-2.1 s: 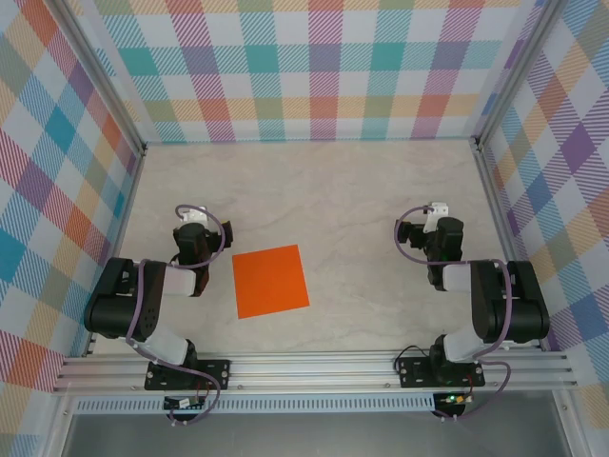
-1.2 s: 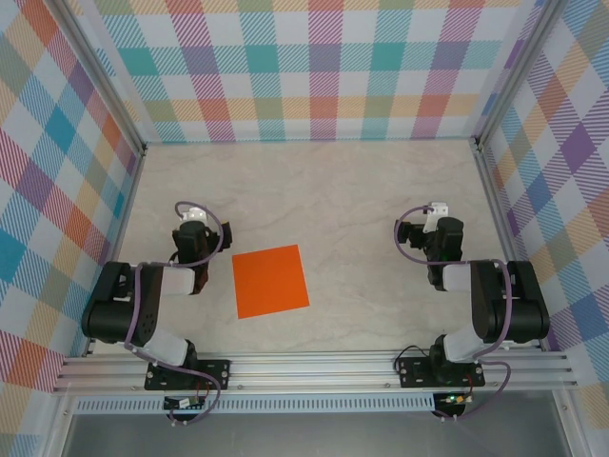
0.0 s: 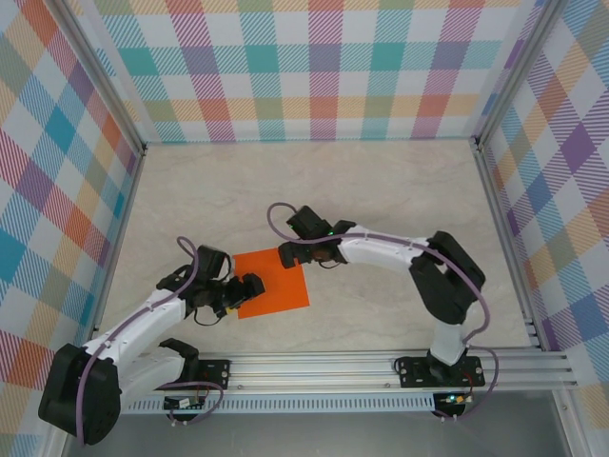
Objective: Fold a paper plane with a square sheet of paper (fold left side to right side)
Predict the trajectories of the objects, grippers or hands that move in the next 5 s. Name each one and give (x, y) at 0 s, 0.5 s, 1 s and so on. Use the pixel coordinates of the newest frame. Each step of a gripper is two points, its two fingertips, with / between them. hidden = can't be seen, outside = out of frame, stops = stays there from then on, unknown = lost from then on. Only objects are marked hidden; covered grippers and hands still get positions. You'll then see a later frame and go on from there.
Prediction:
orange square paper: (270, 281) (271, 280) (279, 275) (297, 264) (314, 253) (330, 238) (335, 231) (337, 232) (330, 239) (318, 247) (318, 245)
robot's left gripper: (240, 304)/(262, 292) (242, 307)/(263, 294) (244, 305)/(265, 293) (244, 303)/(264, 291) (239, 289)/(260, 278) (264, 248)/(281, 242) (296, 228)/(303, 235) (308, 234)/(309, 234) (308, 252)/(308, 252) (293, 250)/(293, 250) (294, 246)/(298, 245)
robot's right gripper: (289, 255)/(319, 245) (276, 257)/(305, 246) (268, 269)/(297, 257) (274, 277)/(287, 272) (297, 268)/(302, 267) (346, 231)/(349, 231) (350, 234)/(352, 231) (351, 235)/(361, 229) (361, 237)/(391, 237) (345, 242)/(352, 244) (337, 240)/(341, 242)

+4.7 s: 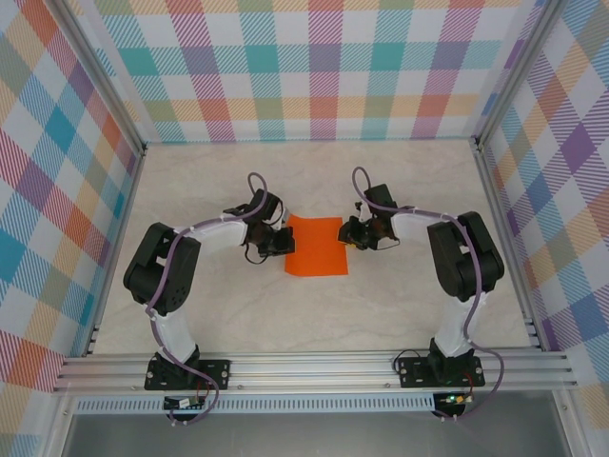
orange square paper: (316, 247) (319, 244) (323, 243) (327, 242) stops
robot's left gripper: (292, 250)/(292, 250) (298, 242)/(308, 240) (315, 239)/(330, 235) (318, 242)/(334, 237) (320, 245)/(335, 240) (320, 245)/(335, 240) (320, 245)/(335, 240) (305, 233)/(325, 228) (305, 244)/(322, 238) (311, 244)/(323, 240) (311, 245)/(321, 242)
robot's right gripper: (339, 240)/(344, 242) (337, 240)/(341, 243) (337, 240)/(341, 243) (337, 240)/(341, 243) (342, 237)/(349, 241) (338, 225)/(346, 231) (338, 230)/(340, 232) (342, 237)/(342, 237) (344, 240)/(344, 240) (344, 241)/(345, 241) (346, 231)/(355, 236)

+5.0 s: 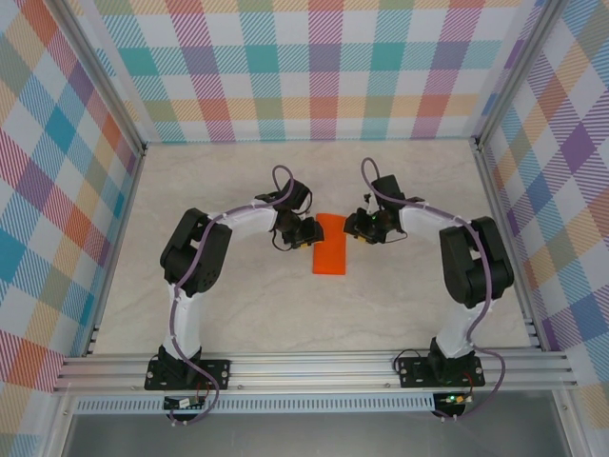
robot's right gripper: (346, 232)/(354, 236) (360, 246)/(369, 249) (361, 247)/(369, 250) (361, 247)/(369, 250) (359, 246)/(366, 249) (357, 246)/(365, 249) (355, 245)/(363, 249) (345, 248)/(347, 249) stops

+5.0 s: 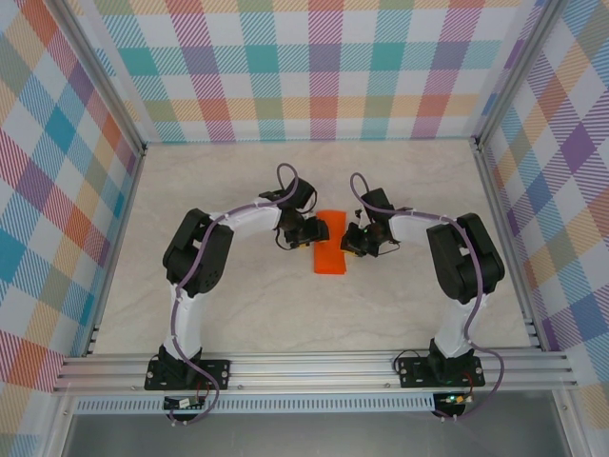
robot's left gripper: (309, 244)/(325, 240) (323, 236)/(332, 233) (323, 255)/(331, 253) (320, 255)/(329, 254) (301, 257)/(310, 255) (321, 245)/(326, 243) (322, 247)/(327, 245) (323, 241)/(329, 239) stops

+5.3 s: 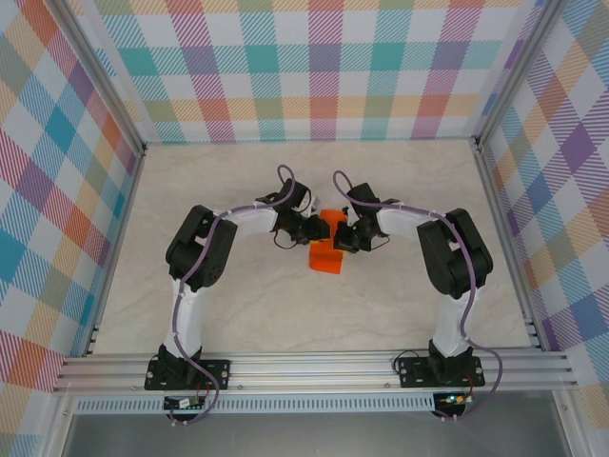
robot's left gripper: (323, 240)/(329, 238) (325, 236)/(331, 234) (329, 231)/(334, 229) (329, 227)/(334, 225) (333, 218)/(338, 216) (337, 211)/(342, 207) (341, 204)/(346, 200) (309, 196)/(315, 192) (327, 228)/(333, 225) (328, 239)/(334, 237) (328, 239)/(334, 237)
robot's right gripper: (336, 249)/(337, 250) (336, 250)/(337, 250) (336, 250)/(337, 250) (336, 250)/(337, 250) (336, 250)/(337, 250) (336, 250)/(337, 250) (336, 250)/(337, 250) (336, 249)/(337, 250) (338, 251)/(339, 251) (338, 251)/(339, 251) (349, 218)/(350, 218)

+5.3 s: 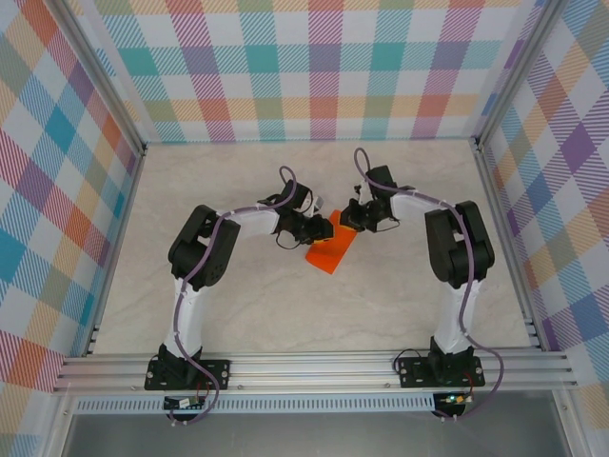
orange square paper: (333, 242) (333, 243) (332, 243) (332, 244) (332, 245) (332, 245) (331, 244) (330, 240) (330, 251) (329, 261) (329, 261)
robot's left gripper: (328, 239)/(334, 238) (324, 245)/(330, 244) (312, 261)/(318, 260) (287, 263)/(296, 262) (283, 257)/(296, 254) (295, 249)/(307, 244) (288, 240)/(301, 236) (262, 234)/(278, 232) (259, 239)/(276, 237) (280, 255)/(296, 256) (316, 280)/(339, 294)
robot's right gripper: (340, 224)/(341, 224) (341, 230)/(343, 230) (340, 231)/(341, 232) (337, 234)/(338, 234) (328, 226)/(339, 227) (344, 240)/(361, 248) (334, 241)/(339, 244) (337, 235)/(337, 235) (331, 253)/(332, 254) (330, 250)/(340, 253) (331, 243)/(340, 248)

